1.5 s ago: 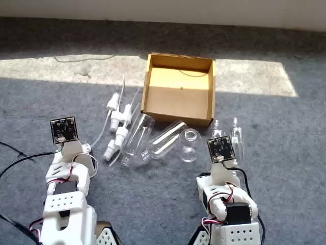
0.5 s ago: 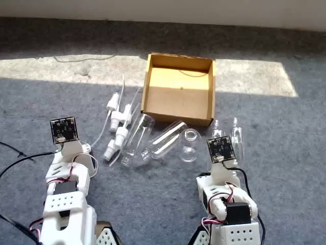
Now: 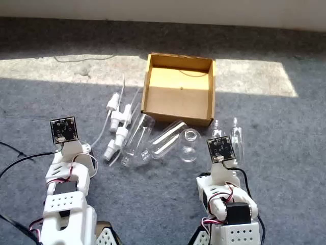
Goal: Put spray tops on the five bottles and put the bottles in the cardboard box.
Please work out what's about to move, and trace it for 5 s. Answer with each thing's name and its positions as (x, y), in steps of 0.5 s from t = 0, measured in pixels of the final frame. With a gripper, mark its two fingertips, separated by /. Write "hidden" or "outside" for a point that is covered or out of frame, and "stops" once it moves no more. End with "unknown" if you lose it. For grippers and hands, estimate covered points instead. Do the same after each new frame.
clear plastic bottle: (237, 142) (239, 143) (242, 143) (243, 144) (242, 144) (241, 144) (238, 144) (235, 143) (242, 151) (264, 145) hidden
clear plastic bottle: (220, 144) (220, 144) (221, 143) (222, 143) (222, 143) (222, 143) (222, 143) (218, 144) (212, 145) stops
right gripper: (208, 174)/(214, 173) (226, 167)/(233, 167) (245, 160)/(252, 161) (258, 154)/(266, 154) (248, 148)/(260, 144) (238, 143)/(255, 135) (229, 135)/(250, 126) (227, 135)/(246, 128) (231, 143)/(252, 137) (253, 128)/(275, 128) (247, 125)/(272, 125)

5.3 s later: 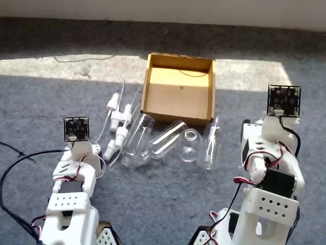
clear plastic bottle: (256, 138) (233, 114) (211, 103) (195, 106) (182, 117) (174, 126) (246, 114) (264, 128) (263, 140) (262, 142) (259, 143)
left gripper: (89, 151)/(95, 152) (83, 123)/(90, 124) (91, 107)/(110, 109) (123, 114)/(154, 138) (151, 122)/(185, 156) (153, 118)/(183, 151) (153, 120)/(183, 151) (121, 123)/(152, 140) (101, 129)/(132, 139) (99, 132)/(129, 141) (99, 132)/(129, 141)
right gripper: (246, 122)/(274, 123) (225, 94)/(255, 94) (200, 83)/(233, 79) (182, 86)/(214, 79) (168, 97)/(199, 89) (162, 111)/(192, 100) (231, 95)/(263, 93) (251, 113)/(276, 112) (254, 126)/(275, 125) (254, 127)/(275, 126) (249, 132)/(270, 131)

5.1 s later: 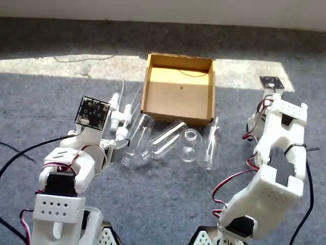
white spray top with tube: (108, 112) (108, 112) (108, 112) (108, 112) (108, 112) (106, 112) (100, 112) (95, 112) (94, 112) stops
white spray top with tube: (117, 114) (117, 114) (117, 114) (117, 114) (117, 114) (115, 114) (110, 116) (107, 117) stops
left gripper: (99, 132)/(129, 141) (99, 132)/(129, 141) (76, 126)/(109, 130) (73, 106)/(100, 108) (98, 97)/(120, 103) (103, 100)/(120, 105) (99, 100)/(112, 104) (94, 95)/(108, 98) (84, 87)/(102, 91) (83, 95)/(100, 99) (90, 101)/(100, 104)
right gripper: (249, 133)/(269, 132) (248, 132)/(269, 131) (246, 133)/(267, 132) (242, 126)/(267, 125) (238, 137)/(263, 132) stops

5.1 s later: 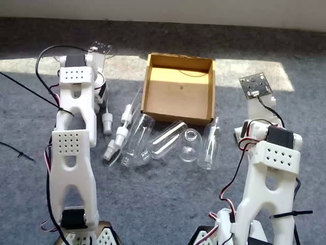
clear plastic bottle: (257, 149) (259, 146) (238, 140) (201, 131) (180, 127) (183, 132) (183, 132) (183, 132) (185, 131) (186, 131) (192, 129)
white spray top with tube: (92, 113) hidden hidden hidden (172, 49) (193, 43) (180, 39) (188, 56) (191, 74) (195, 92) (200, 100)
left gripper: (91, 102)/(100, 105) (65, 71)/(75, 72) (83, 49)/(99, 54) (129, 34)/(156, 45) (167, 24)/(197, 37) (191, 21)/(214, 32) (174, 15)/(203, 26) (182, 36)/(212, 48) (190, 54)/(213, 65) (197, 72)/(213, 81) (182, 66)/(202, 77)
right gripper: (237, 139)/(262, 133) (239, 134)/(264, 129) (219, 127)/(244, 120) (183, 119)/(210, 107) (163, 117)/(191, 101) (167, 125)/(195, 105) (167, 117)/(195, 104) (168, 121)/(195, 105) (169, 123)/(197, 105) (171, 124)/(199, 106) (176, 121)/(207, 104)

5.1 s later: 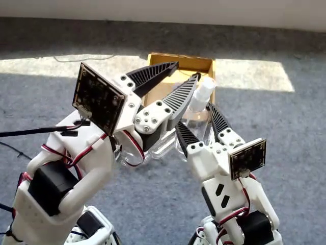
clear plastic bottle: (193, 129) (193, 129) (193, 128) (203, 95) (213, 62) (211, 58) (205, 62) (202, 65) (201, 64) (201, 62) (203, 62)
white spray top with tube: (201, 101) (200, 93) (195, 99) (205, 64) (215, 29) (212, 28) (207, 36) (204, 40) (206, 39) (206, 37) (205, 37)
left gripper: (178, 64)/(199, 75) (203, 53)/(224, 64) (191, 66)/(210, 77) (143, 88)/(157, 95) (95, 110)/(103, 113) (85, 118)/(92, 120) (84, 122)/(91, 124) stops
right gripper: (177, 120)/(209, 103) (177, 120)/(209, 103) (177, 121)/(206, 101) (188, 80)/(216, 67) (199, 39)/(227, 33) (197, 37)/(223, 32) (193, 43)/(217, 40) (192, 47)/(213, 45) (193, 46)/(214, 44) (192, 44)/(214, 42) (192, 45)/(214, 42)

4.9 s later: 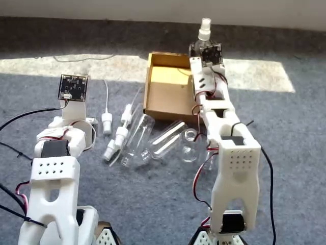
clear plastic bottle: (203, 61) (205, 63) (206, 65) (206, 66) stops
clear plastic bottle: (211, 145) (211, 145) (211, 145) (211, 145) (211, 145) (211, 145) (211, 145) (211, 145) (211, 145) (211, 145) (222, 150)
white spray top with tube: (205, 36) (207, 38) (209, 41) (211, 44) (215, 48) hidden (212, 49) stops
right gripper: (192, 44)/(214, 41) (193, 46)/(216, 42) (195, 47)/(218, 43) (196, 49)/(221, 45) (198, 51)/(224, 46) (203, 30)/(231, 26) (216, 0)/(252, 0) (211, 102)/(241, 97) (203, 131)/(231, 127) (203, 134)/(229, 132) (213, 139)/(238, 140)

